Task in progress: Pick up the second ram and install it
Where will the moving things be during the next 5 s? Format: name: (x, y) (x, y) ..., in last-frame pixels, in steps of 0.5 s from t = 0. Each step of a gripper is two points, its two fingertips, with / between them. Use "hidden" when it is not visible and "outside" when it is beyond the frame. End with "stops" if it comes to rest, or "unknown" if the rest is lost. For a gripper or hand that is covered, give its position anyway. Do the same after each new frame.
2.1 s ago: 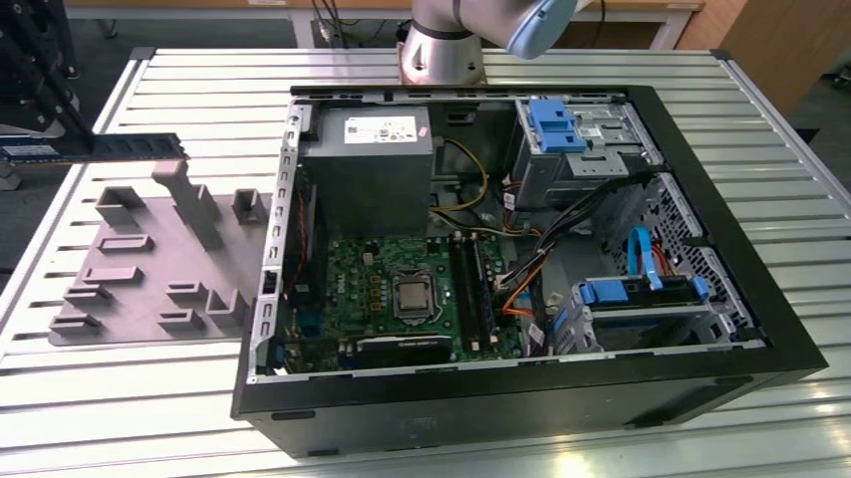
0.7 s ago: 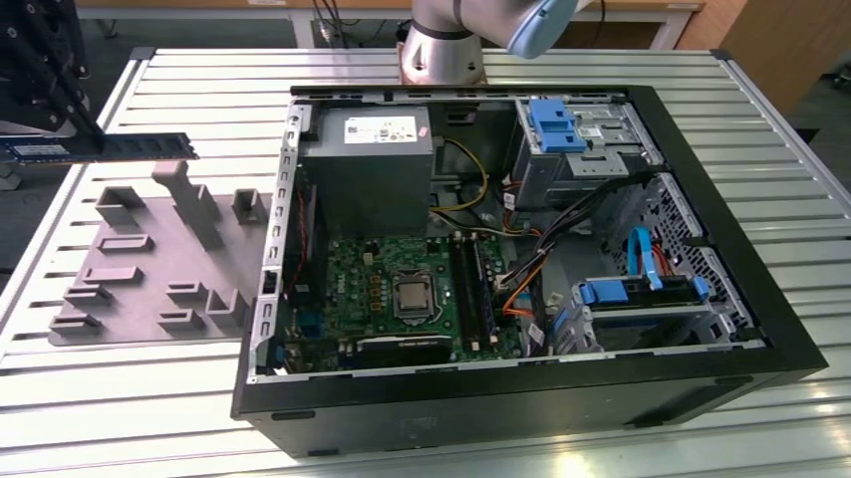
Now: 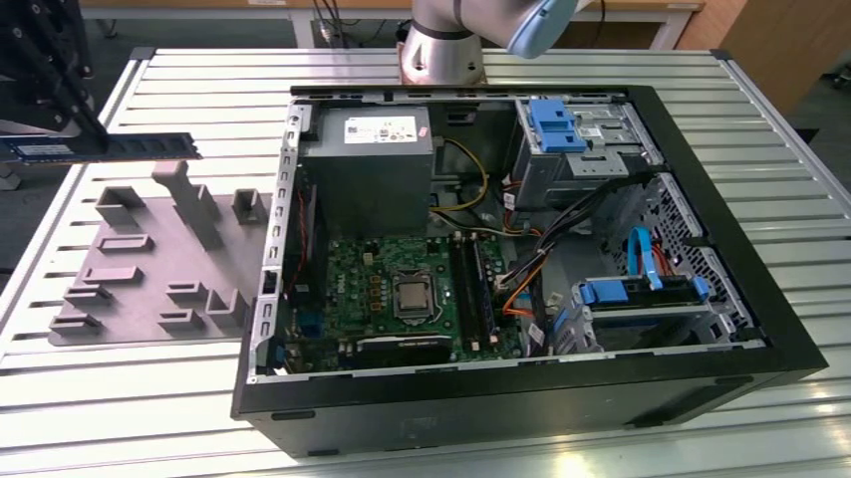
blue RAM stick: (100, 149) (102, 148) (104, 147) (106, 147) (108, 147) (110, 147) (112, 147) (114, 147) stops
gripper: (95, 169)/(94, 173) (98, 169)/(96, 172) (100, 169)/(98, 172) (101, 168)/(100, 172) (103, 168)/(102, 172) (105, 168)/(104, 172) (107, 168)/(106, 172) stops

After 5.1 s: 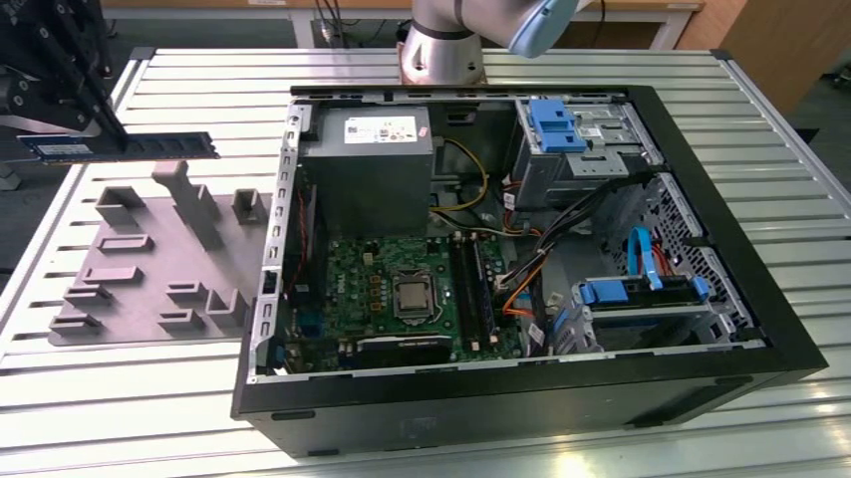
blue RAM stick: (120, 147) (121, 147) (123, 147) (126, 147) (130, 147) (136, 147) (138, 147) (140, 146) (143, 146) stops
gripper: (113, 168)/(112, 172) (116, 168)/(114, 172) (118, 168)/(116, 171) (119, 168)/(118, 171) (126, 167)/(124, 171) (129, 167)/(128, 171) (132, 167)/(130, 171) (134, 167)/(133, 171) (136, 167)/(134, 170) stops

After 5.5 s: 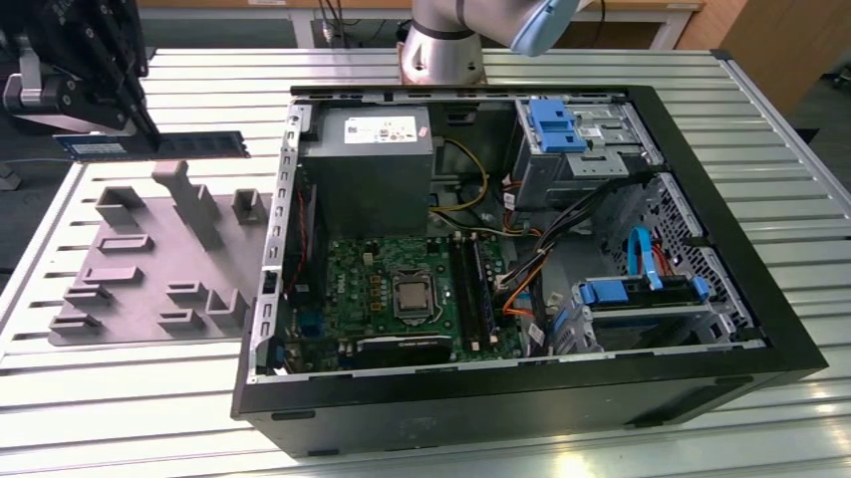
blue RAM stick: (152, 146) (153, 146) (155, 146) (157, 146) (160, 146) (163, 146) (166, 146) (169, 146) (171, 146) stops
gripper: (146, 166)/(145, 170) (147, 166)/(146, 170) (149, 166)/(147, 170) (150, 166)/(149, 170) (153, 166)/(152, 170) (156, 166)/(155, 169) (160, 166)/(158, 169) (163, 165)/(161, 169) (165, 165)/(164, 169) stops

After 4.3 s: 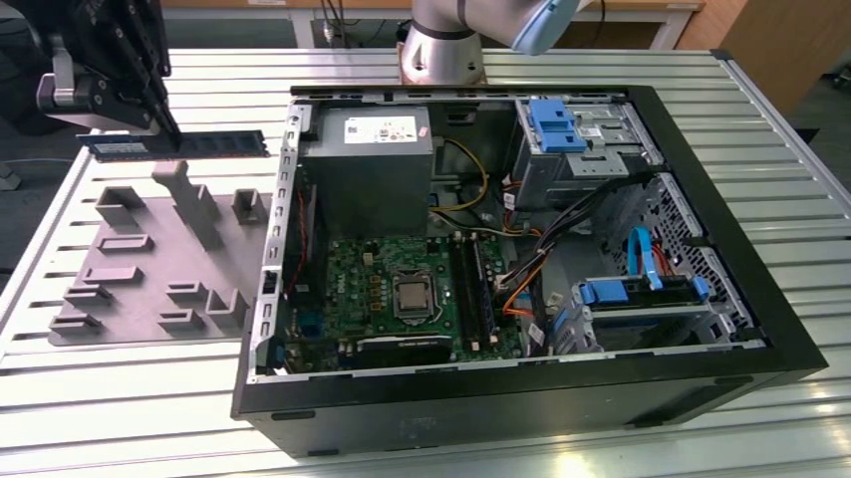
blue RAM stick: (173, 146) (175, 146) (179, 146) (182, 146) (187, 146) (191, 145) (195, 145) (200, 145) (205, 145) (209, 145) (216, 145)
gripper: (167, 165)/(166, 169) (170, 165)/(169, 169) (173, 165)/(171, 169) (175, 165)/(174, 168) (179, 165)/(178, 168) (184, 164)/(183, 168) (189, 164)/(188, 168) (194, 164)/(194, 167) (200, 163)/(199, 167) (204, 163)/(203, 167) (210, 163)/(209, 167)

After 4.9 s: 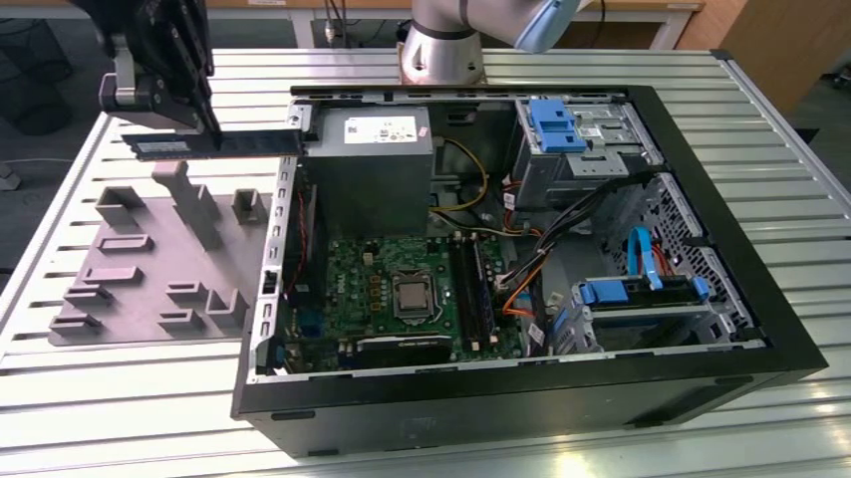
blue RAM stick: (213, 145) (230, 144) (248, 144) (266, 144) (280, 143) (292, 143) (305, 142) (316, 142) (333, 142) (355, 142) (382, 141)
gripper: (208, 163)/(207, 167) (221, 162)/(220, 166) (242, 161)/(242, 165) (260, 160)/(259, 164) (274, 160)/(273, 163) (286, 159)/(285, 163) (298, 159)/(297, 162) (308, 158)/(308, 162) (322, 158)/(322, 161) (350, 156)/(350, 160) (378, 155)/(379, 158)

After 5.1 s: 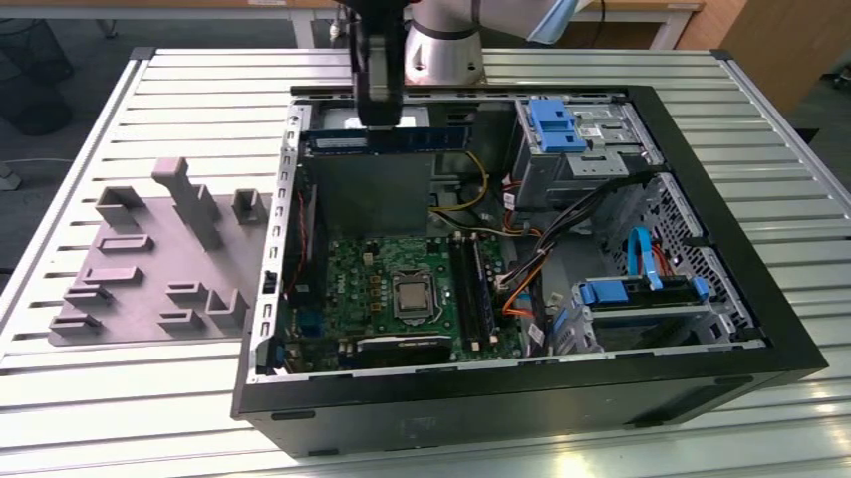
blue RAM stick: (388, 141) (413, 141) (433, 140) (450, 139) (462, 139) (465, 139) stops
gripper: (384, 155)/(384, 158) (408, 154)/(408, 157) (427, 153)/(427, 156) (445, 152)/(446, 155) (454, 152)/(454, 155) stops

